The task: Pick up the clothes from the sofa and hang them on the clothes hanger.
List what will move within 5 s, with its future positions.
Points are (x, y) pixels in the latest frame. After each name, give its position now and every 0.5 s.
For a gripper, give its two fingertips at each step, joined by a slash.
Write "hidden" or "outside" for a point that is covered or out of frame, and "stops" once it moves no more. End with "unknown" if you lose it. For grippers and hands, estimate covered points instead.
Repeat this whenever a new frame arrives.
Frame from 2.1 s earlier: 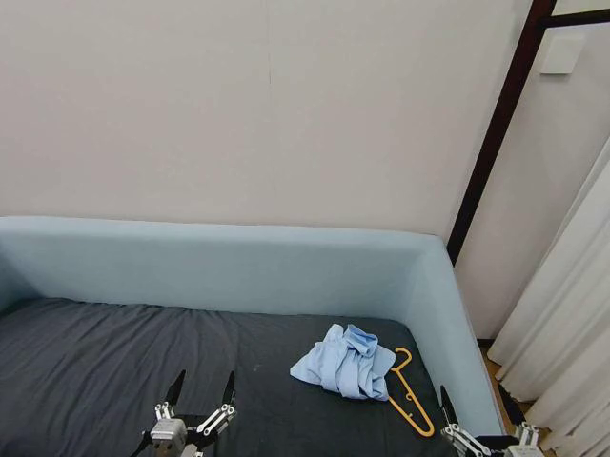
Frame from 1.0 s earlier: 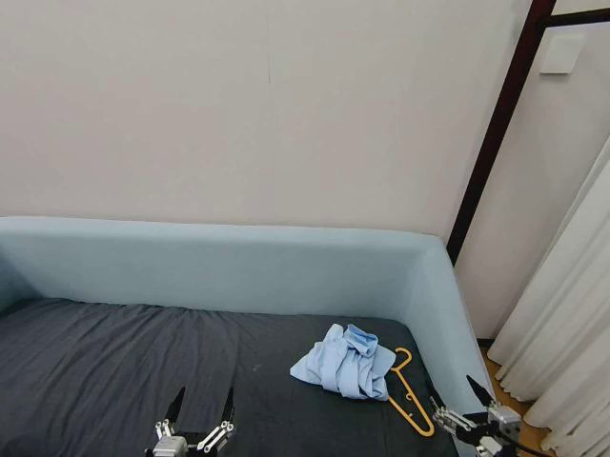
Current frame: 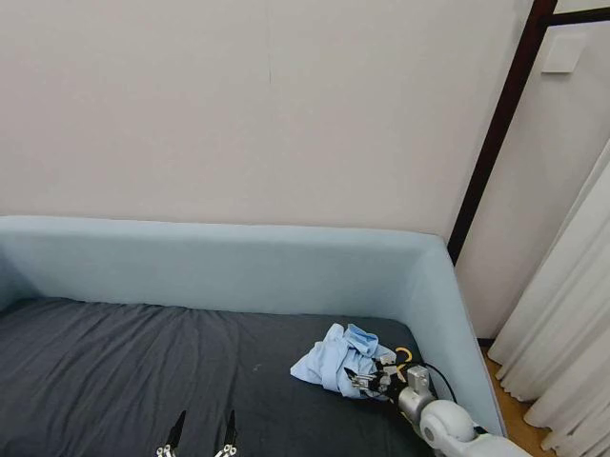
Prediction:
light blue shirt: (345, 364) (345, 364) (345, 364) (338, 349) (334, 331) (295, 291) (265, 296) (262, 376) (281, 386) stops
robot's left gripper: (184, 415)/(229, 413) (182, 414)/(227, 412) (182, 415)/(227, 412) (180, 413)/(225, 410) (179, 406)/(223, 403) (174, 405)/(218, 401) (160, 411)/(205, 404) (163, 419)/(209, 413) (170, 420)/(215, 416) (168, 416)/(213, 412) (162, 422)/(208, 420)
robot's right gripper: (369, 358)/(345, 366) (360, 362)/(346, 367) (352, 365)/(351, 365) (348, 332)/(347, 332) (342, 233)/(342, 233) (299, 176)/(299, 176) (251, 149)/(250, 149) (347, 329)/(347, 329) (379, 344)/(378, 345) (402, 336)/(385, 343) (351, 325)/(325, 336)

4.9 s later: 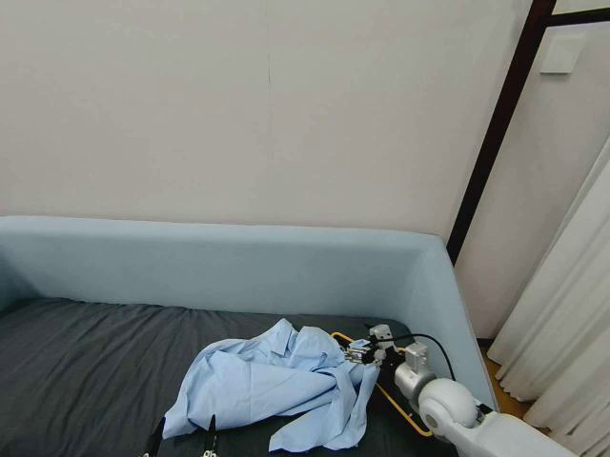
light blue shirt: (281, 386) (281, 386) (281, 386) (281, 386) (281, 386) (281, 386) (281, 386) (277, 386) (274, 385) (275, 379) (277, 371)
robot's left gripper: (164, 421)/(210, 418) (163, 427)/(209, 424) (157, 434)/(203, 431) (160, 436)/(206, 432) (159, 438)/(205, 433) (156, 442)/(203, 437) (158, 442)/(204, 436) (157, 440)/(204, 435) (156, 435)/(202, 429) (156, 401)/(199, 394) (157, 365)/(196, 360)
robot's right gripper: (363, 326)/(337, 337) (308, 325)/(282, 337) (289, 334)/(263, 342) (299, 341)/(273, 349) (296, 338)/(271, 348) (295, 352)/(271, 361) (289, 361)/(276, 366) (273, 359)/(273, 359) (256, 331)/(256, 331) (275, 287)/(275, 288) (301, 244)/(301, 244)

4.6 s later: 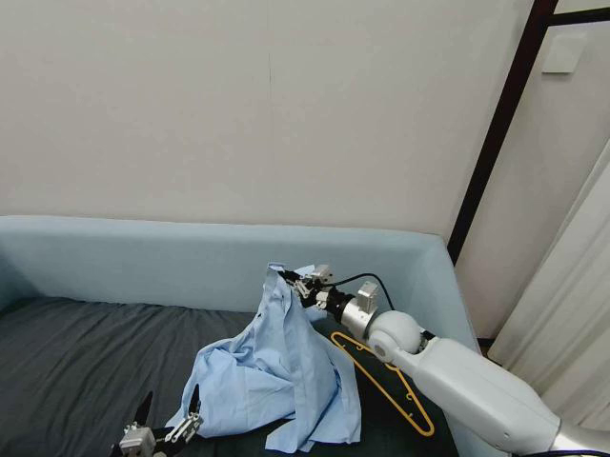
light blue shirt: (276, 375) (277, 370) (277, 365) (274, 361) (279, 364) (282, 365) (282, 366) (283, 365) (284, 346) (279, 306) (269, 311)
robot's left gripper: (152, 395)/(195, 387) (159, 347)/(197, 345) (159, 309)/(188, 315) (193, 307)/(212, 320) (220, 321)/(234, 337) (237, 333)/(249, 348) (252, 340)/(258, 347) (256, 345)/(256, 345) (235, 290)/(235, 290) (196, 207)/(196, 207) (167, 157)/(167, 157)
robot's right gripper: (282, 271)/(282, 271) (306, 240)/(306, 240) (309, 232)/(309, 232) (303, 225)/(302, 225) (313, 233)/(313, 233) (318, 234)/(318, 235) (319, 235)/(319, 235) (318, 240)/(318, 240) (340, 238)/(340, 238) (342, 176)/(342, 176) (349, 182)/(349, 182)

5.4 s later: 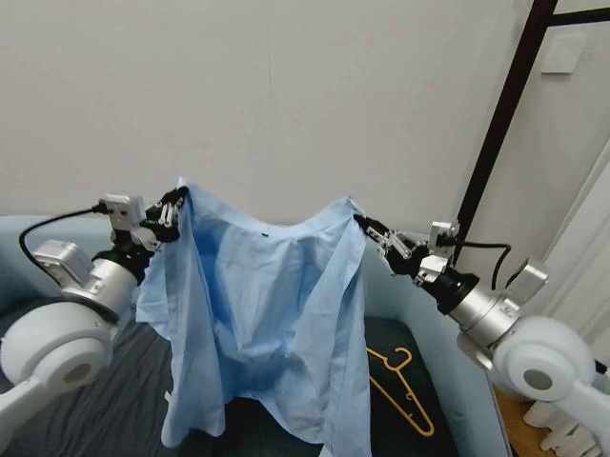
light blue shirt: (262, 314) (273, 363) (281, 386) (286, 393) stops
yellow clothes hanger: (385, 381) (385, 381) (385, 381) (385, 381) (385, 381) (385, 381) (385, 381) (385, 381) (388, 364) (390, 341) (381, 308)
robot's left gripper: (182, 184)/(182, 184) (227, 282)/(227, 282) (241, 307)/(241, 307) (249, 319)/(249, 319) (244, 318)/(244, 318) (241, 320)/(241, 320) (241, 321)/(241, 322) (245, 320)/(245, 320) (246, 319)/(246, 319) (246, 320)/(246, 320) (239, 316)/(239, 316)
robot's right gripper: (359, 215)/(359, 215) (345, 326)/(345, 326) (355, 338)/(355, 338) (369, 352)/(365, 353) (409, 360)/(391, 367) (405, 362)/(382, 367) (406, 370)/(386, 373) (406, 379)/(394, 380) (402, 377)/(400, 377) (409, 338)/(408, 338) (405, 298)/(404, 298)

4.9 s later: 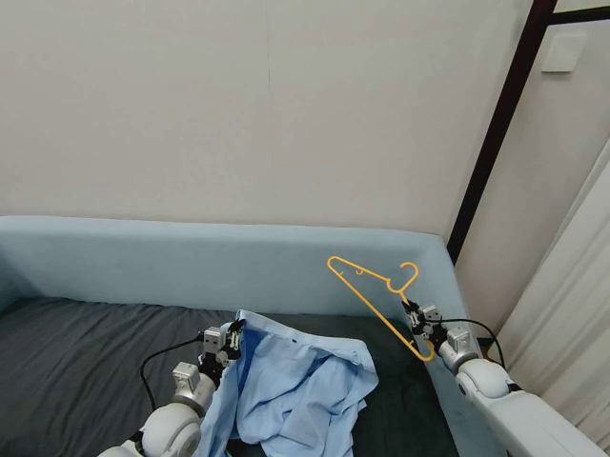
light blue shirt: (287, 393) (282, 389) (282, 390) (283, 390) (283, 389) (280, 386) (277, 383) (283, 371) stops
yellow clothes hanger: (384, 303) (370, 328) (341, 351) (328, 354) (306, 344) (296, 337) (286, 329) (297, 308) stops
robot's left gripper: (240, 318)/(241, 318) (241, 308)/(241, 308) (248, 308)/(248, 308) (259, 318)/(260, 318) (275, 319)/(275, 319) (283, 320)/(283, 320) (280, 327)/(280, 327) (277, 333)/(293, 340) (237, 281)/(265, 310) (232, 273)/(249, 301) (277, 266)/(284, 294)
robot's right gripper: (406, 299)/(405, 300) (395, 323)/(394, 324) (369, 355)/(368, 356) (354, 348)/(353, 349) (329, 340)/(328, 341) (312, 334)/(311, 336) (311, 324)/(310, 325) (325, 301)/(324, 303) (344, 298)/(343, 299) (324, 297)/(323, 298) (336, 294)/(335, 296)

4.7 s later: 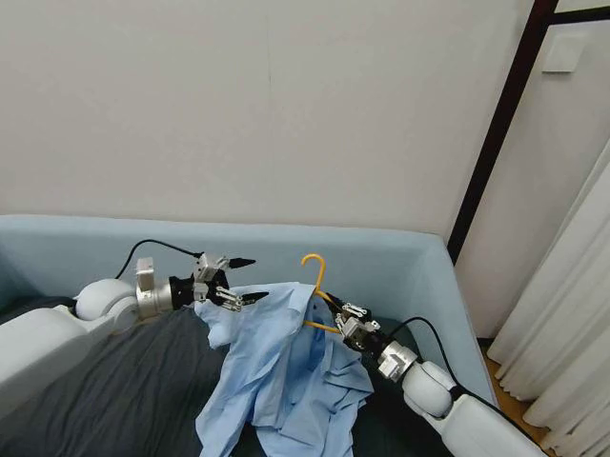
yellow clothes hanger: (300, 306) (301, 306) (302, 306) (305, 306) (311, 305) (306, 300) (294, 294) (304, 289) (302, 285) (319, 281) (318, 284)
robot's left gripper: (255, 263)/(267, 292) (282, 265)/(287, 291) (277, 281)/(279, 303) (295, 294)/(295, 301) (305, 299)/(305, 301) (295, 297)/(295, 298) (283, 295)/(283, 295) (292, 291)/(292, 292) (291, 288)/(291, 288) (306, 284)/(306, 284) (304, 286)/(304, 287)
robot's right gripper: (329, 296)/(328, 298) (338, 294)/(337, 295) (333, 294)/(332, 295) (335, 296)/(333, 298) (340, 295)/(339, 297) (342, 293)/(338, 299) (358, 312)/(337, 332) (366, 360)/(340, 383) (340, 359)/(320, 387) (346, 348)/(328, 370) (337, 356)/(331, 364)

